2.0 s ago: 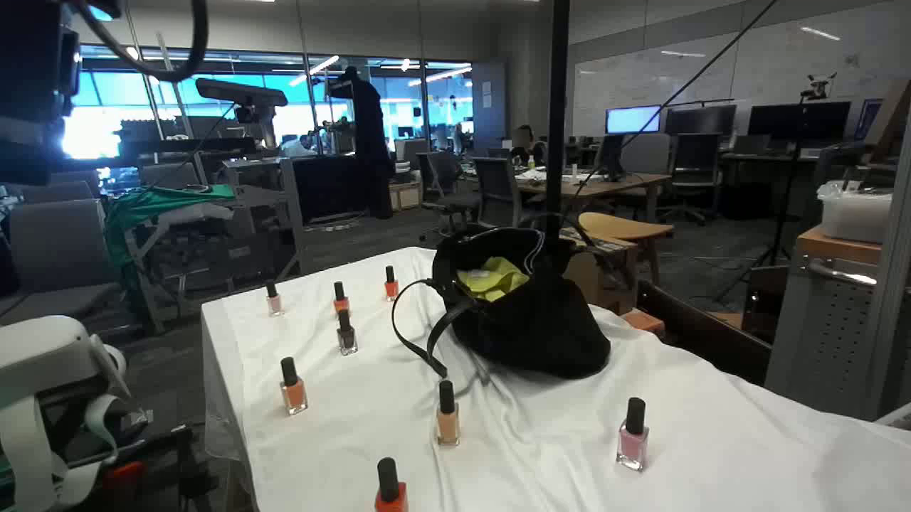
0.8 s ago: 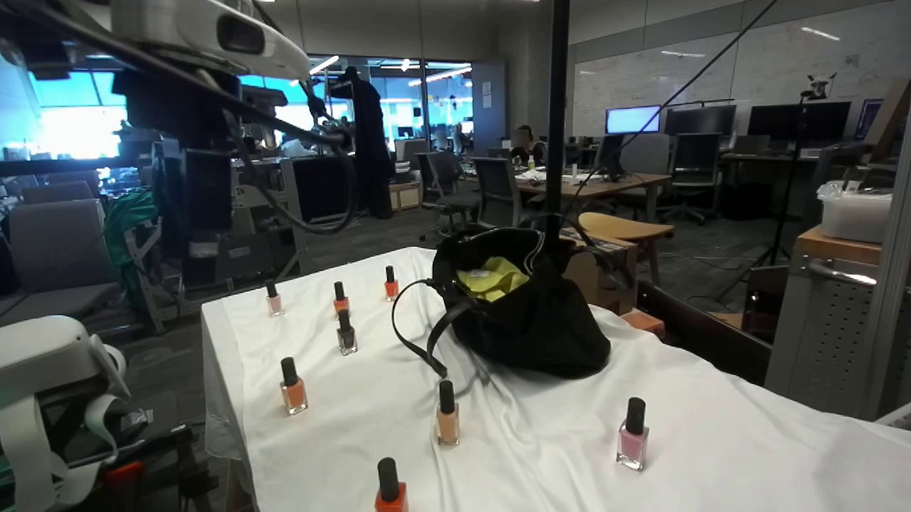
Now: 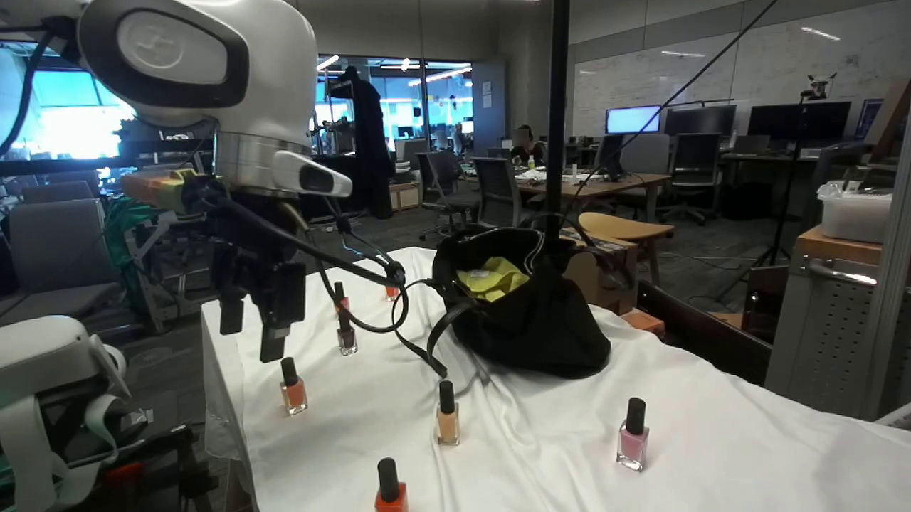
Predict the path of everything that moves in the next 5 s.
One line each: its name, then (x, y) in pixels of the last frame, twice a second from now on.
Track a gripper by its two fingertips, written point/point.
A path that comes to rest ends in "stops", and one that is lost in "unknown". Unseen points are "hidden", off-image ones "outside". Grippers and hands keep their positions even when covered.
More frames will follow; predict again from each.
coral nail polish bottle: (293, 387) (293, 387) (293, 387) (293, 387) (293, 387) (293, 387) (294, 387) (294, 387) (295, 388) (293, 387) (303, 363)
gripper: (273, 358)/(233, 335) (286, 367)/(245, 345) (290, 377)/(252, 351) (287, 381)/(250, 355) (300, 387)/(262, 364) (307, 396)/(268, 375) (317, 405)/(276, 387) (323, 404)/(282, 387) (315, 407)/(289, 395) (310, 407)/(292, 399) (317, 389)/(300, 382)

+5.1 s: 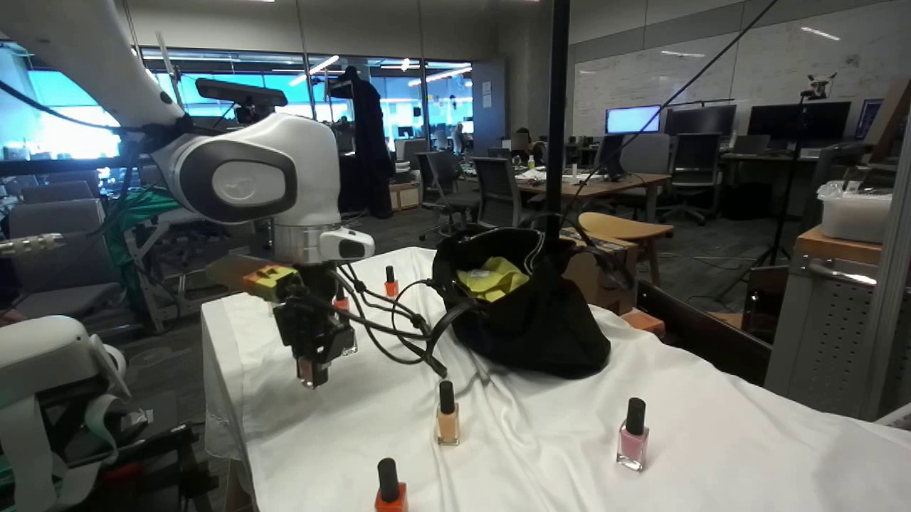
coral nail polish bottle: (305, 360) (363, 298) (421, 246) (468, 247) (487, 289) hidden hidden hidden hidden hidden hidden
gripper: (323, 382)/(306, 374) (378, 319)/(361, 314) (439, 264)/(421, 261) (488, 250)/(471, 249) (519, 248)/(487, 245) (525, 237)/(484, 233) (541, 237)/(496, 230) (585, 286)/(533, 262) (611, 350)/(552, 314) (611, 391)/(544, 352) (618, 417)/(545, 380)

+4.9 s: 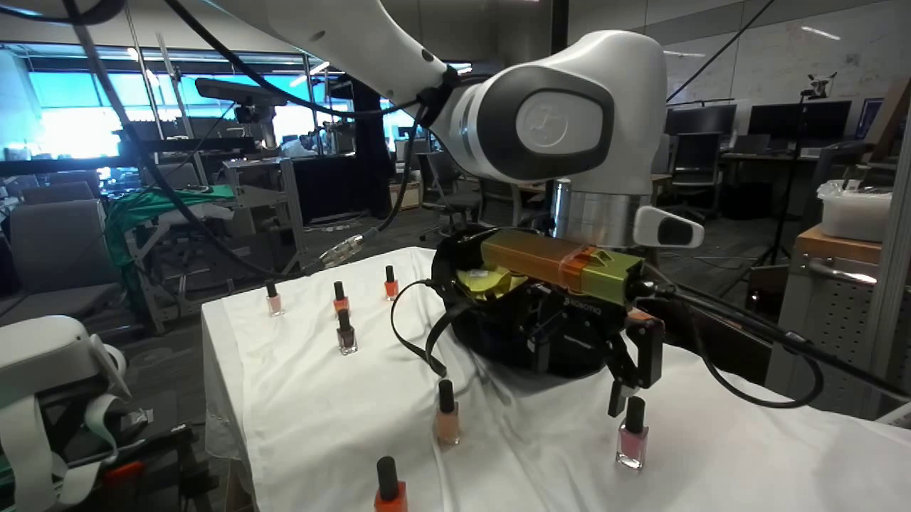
pink nail polish bottle: (632, 435) (632, 435) (632, 435) (632, 435) (632, 435) (632, 435) (632, 435) (629, 434) (621, 430) (632, 430) (635, 371)
gripper: (616, 414)/(544, 377) (626, 427)/(551, 392) (643, 440)/(565, 405) (650, 448)/(572, 413) (656, 455)/(578, 420) (660, 466)/(580, 429) (661, 465)/(582, 429) (647, 466)/(594, 441) (637, 464)/(603, 448) (653, 467)/(617, 451) (658, 405)/(620, 394)

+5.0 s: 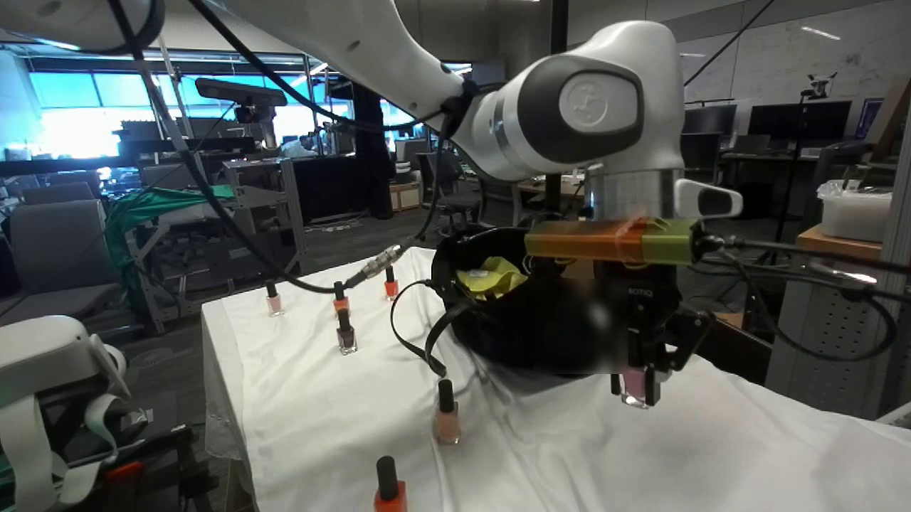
pink nail polish bottle: (635, 371) (562, 292) (508, 256) hidden hidden hidden hidden hidden hidden hidden hidden
gripper: (658, 405)/(620, 394) (582, 312)/(552, 309) (523, 272)/(501, 270) (528, 266)/(509, 264) (532, 265)/(498, 262) (521, 268)/(474, 262) (476, 292)/(429, 279) (443, 330)/(401, 308) (452, 373)/(417, 343) (465, 407)/(433, 371) (468, 430)/(438, 389)

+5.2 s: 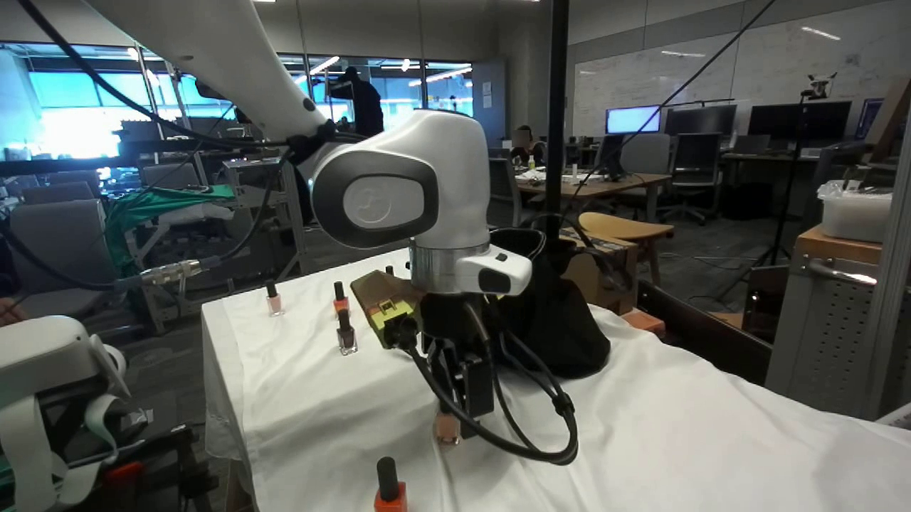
gripper: (471, 434)/(441, 392) (474, 442)/(444, 400) (476, 450)/(447, 405) (478, 455)/(448, 409) (476, 450)/(446, 405) (477, 449)/(447, 405) (479, 448)/(448, 404) (474, 446)/(444, 402) (467, 447)/(437, 403) stops

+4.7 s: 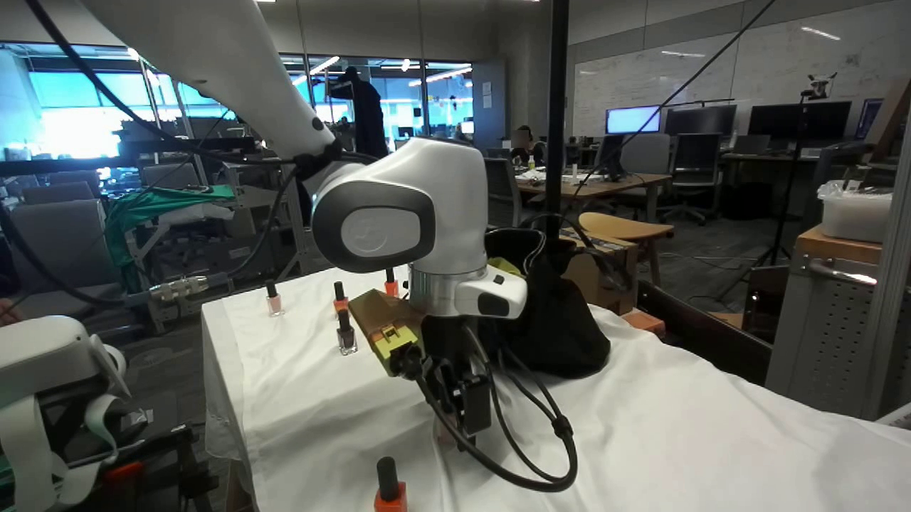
beige nail polish bottle: (447, 414) (446, 414) (445, 414) (443, 412) (444, 391) (455, 328) (460, 276) hidden hidden hidden hidden
gripper: (466, 446)/(434, 404) (464, 446)/(435, 409) (457, 443)/(441, 421) (452, 445)/(435, 424) (457, 424)/(436, 407) (474, 344)/(451, 336) (485, 280)/(462, 279) (515, 269)/(492, 269) (535, 269)/(502, 269) (540, 275)/(492, 274) (530, 263)/(478, 264)

